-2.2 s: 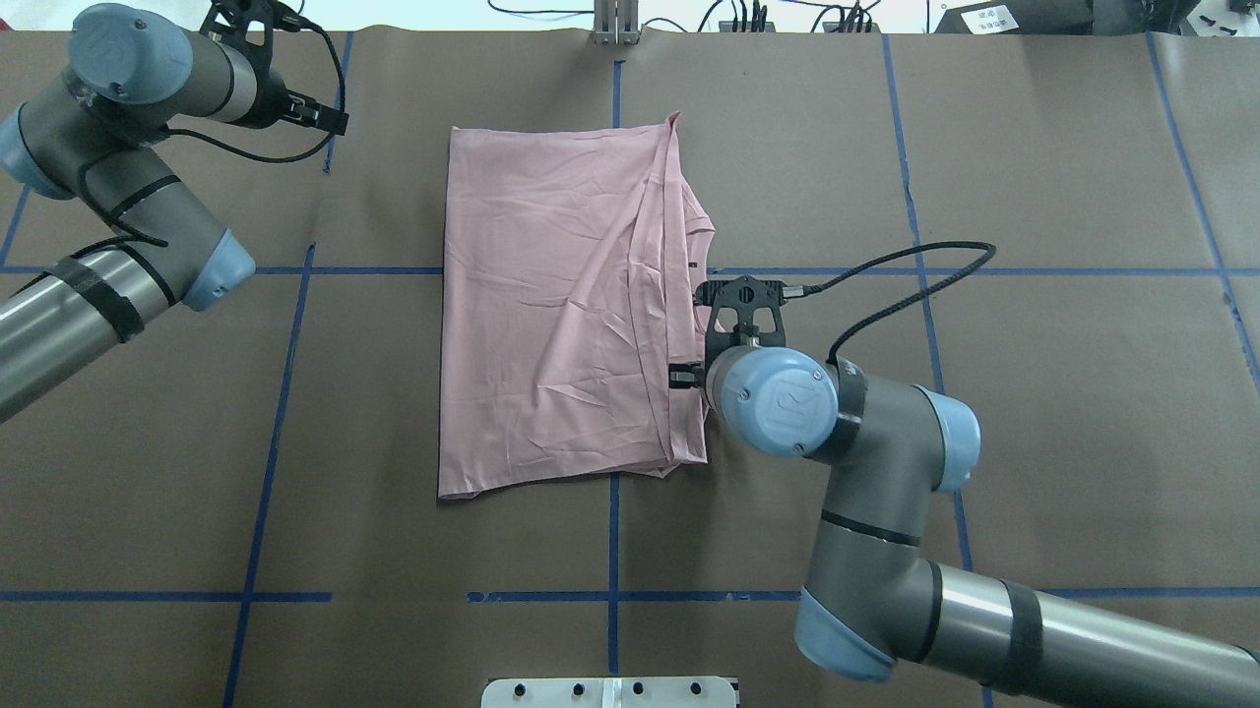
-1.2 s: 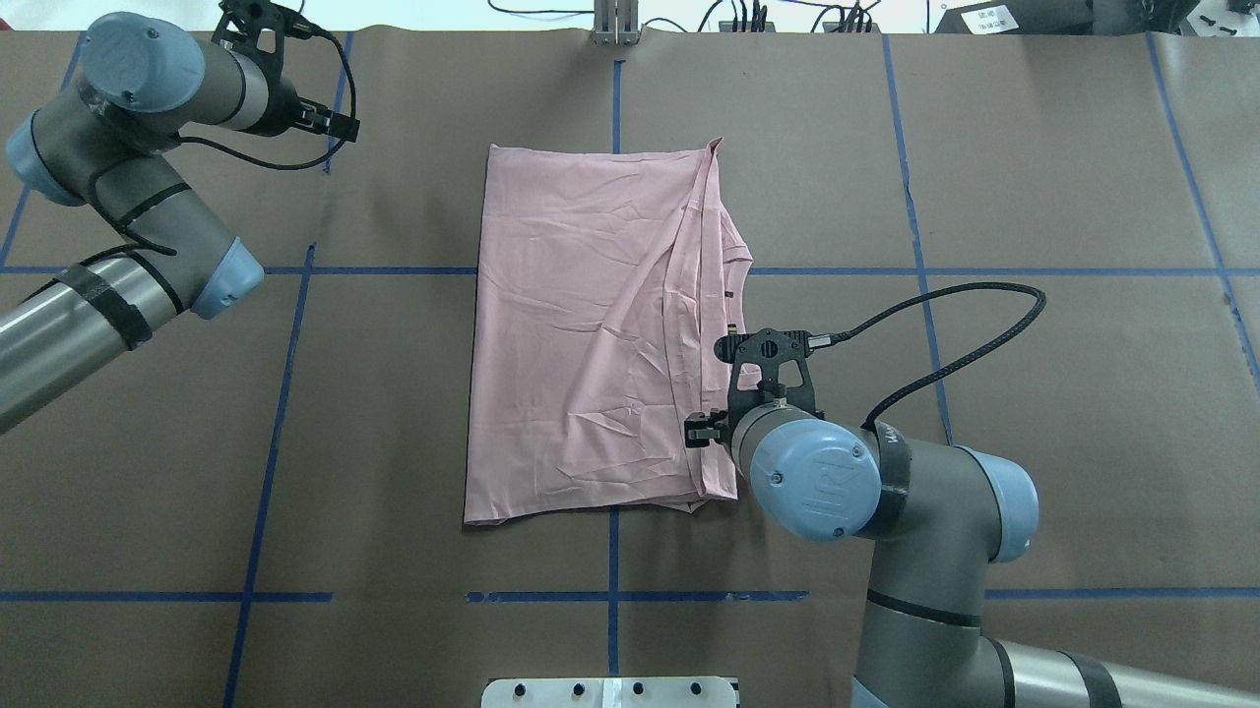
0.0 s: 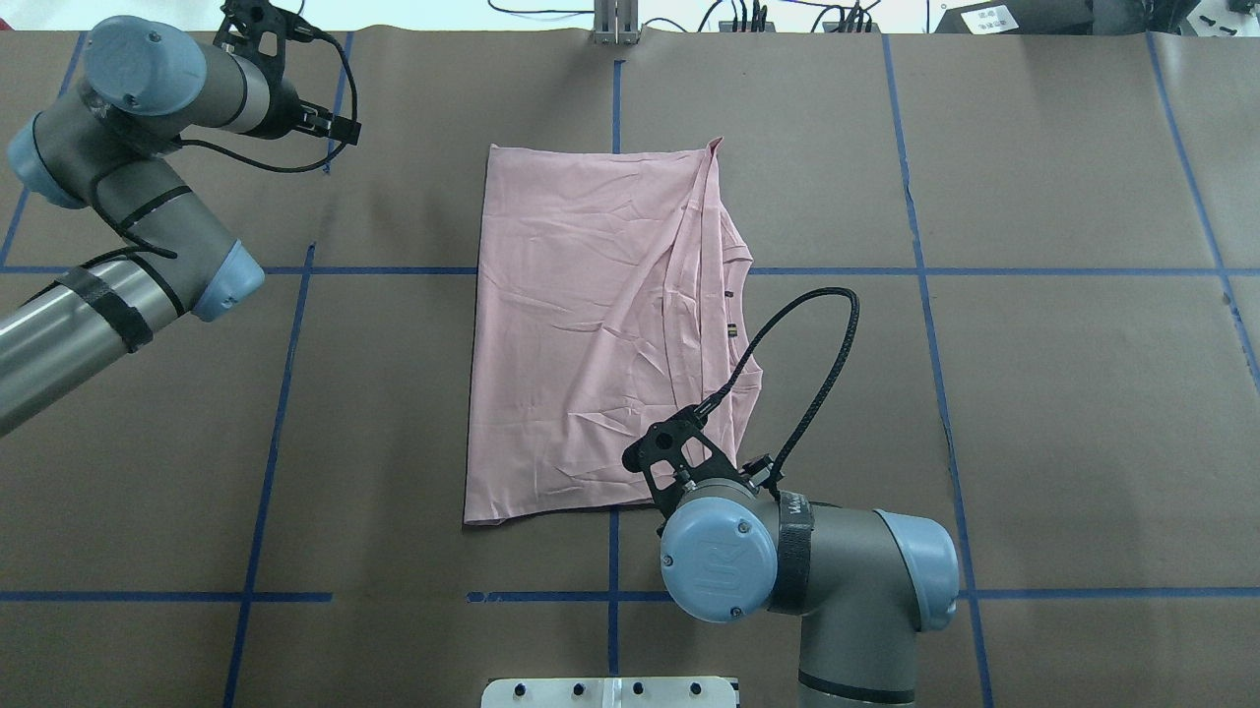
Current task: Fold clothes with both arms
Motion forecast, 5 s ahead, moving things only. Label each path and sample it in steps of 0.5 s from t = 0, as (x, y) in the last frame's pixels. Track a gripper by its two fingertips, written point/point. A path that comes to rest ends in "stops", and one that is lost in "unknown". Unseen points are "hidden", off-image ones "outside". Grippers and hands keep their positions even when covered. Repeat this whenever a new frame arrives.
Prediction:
robot's left gripper: (292, 112)/(355, 134) (291, 115)/(354, 136) (301, 121)/(364, 138) (357, 238)/(424, 236) (411, 419)/(478, 403) (447, 515)/(503, 499) (460, 522)/(505, 511) (460, 523)/(505, 511) (466, 523)/(506, 512) (482, 517)/(492, 514) (486, 514)/(488, 514)
robot's right gripper: (704, 500)/(735, 479) (677, 496)/(724, 474) (644, 460)/(714, 476) (668, 451)/(732, 472) (673, 440)/(738, 461) stops

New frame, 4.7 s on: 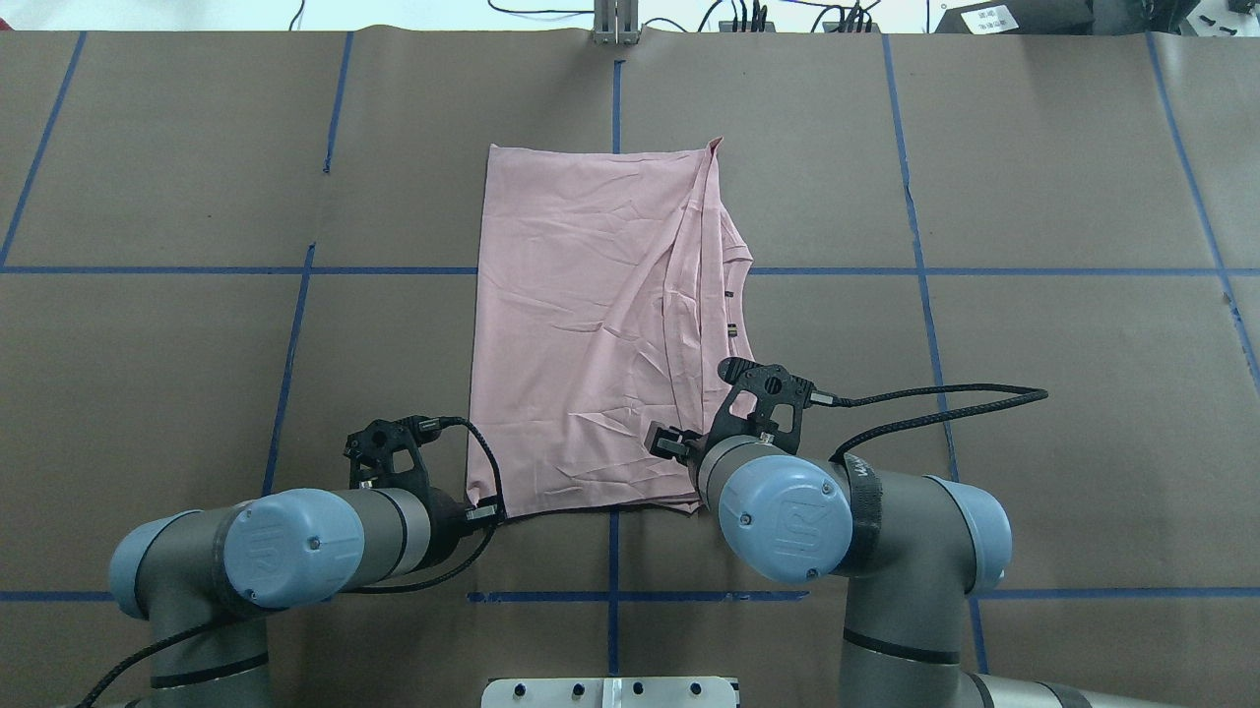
pink shirt: (606, 328) (606, 328) (606, 328) (606, 328) (606, 328) (607, 328) (608, 328) (609, 349) (617, 406) (627, 437) (630, 424)
robot's left gripper: (486, 515)/(487, 515) (487, 514)/(488, 514) (488, 514)/(490, 514) (489, 514)/(490, 513) (489, 514)/(490, 513) (489, 514)/(490, 513) (492, 513)/(493, 513) (492, 512)/(493, 512) (453, 553)/(454, 552) (444, 533)/(446, 533) (483, 416)/(485, 416)
robot's right gripper: (671, 437)/(738, 458) (675, 444)/(735, 463) (677, 458)/(731, 475) (672, 472)/(724, 487) (675, 474)/(723, 489) (692, 477)/(707, 482) (697, 474)/(703, 476) (693, 462)/(698, 464) (737, 505)/(743, 508) (744, 514)/(751, 516) (718, 421)/(724, 423)

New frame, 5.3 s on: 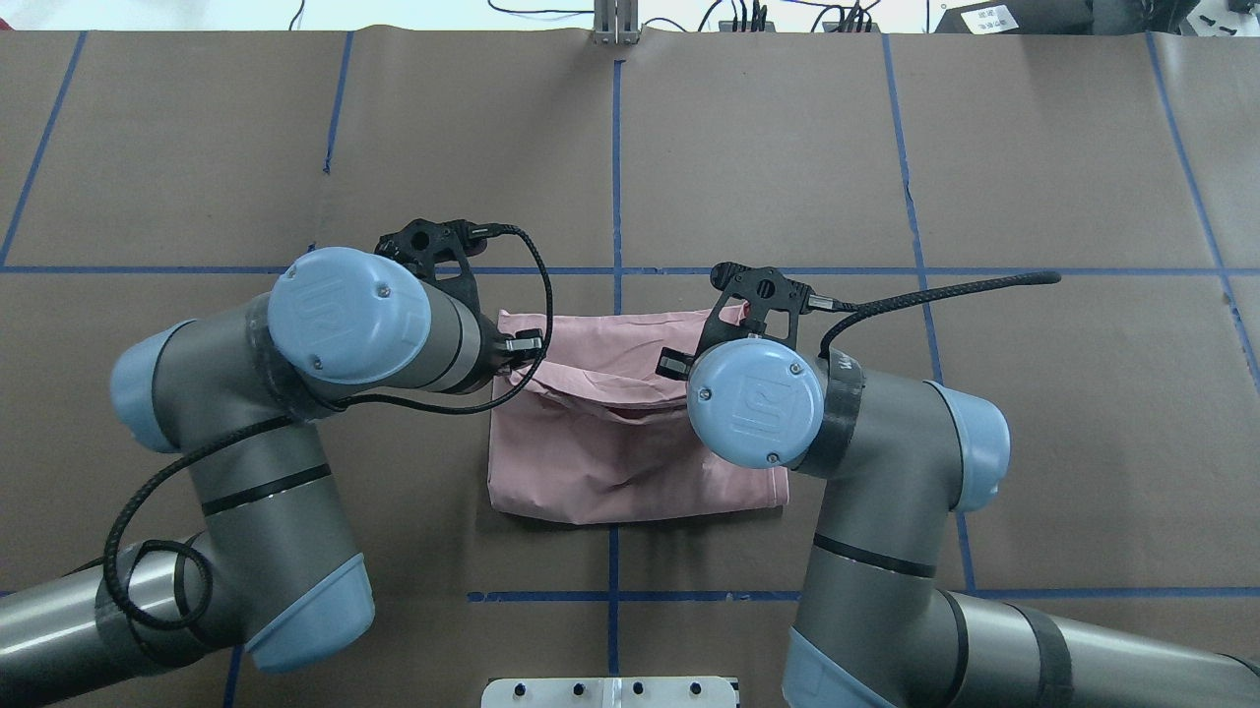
pink shirt: (634, 417) (634, 409) (631, 395) (626, 382) stops
robot's left gripper: (504, 363)/(506, 362) (511, 327)/(512, 327) (501, 305)/(502, 305) (429, 228)/(477, 233) (364, 193)/(439, 209) (116, 109)/(198, 151) outside outside outside outside outside
robot's right gripper: (714, 374)/(719, 376) (708, 342)/(713, 343) (704, 317)/(711, 319) (676, 246)/(741, 253) (710, 218)/(787, 220) (927, 172)/(1004, 158) (1205, 248)/outside outside outside stops

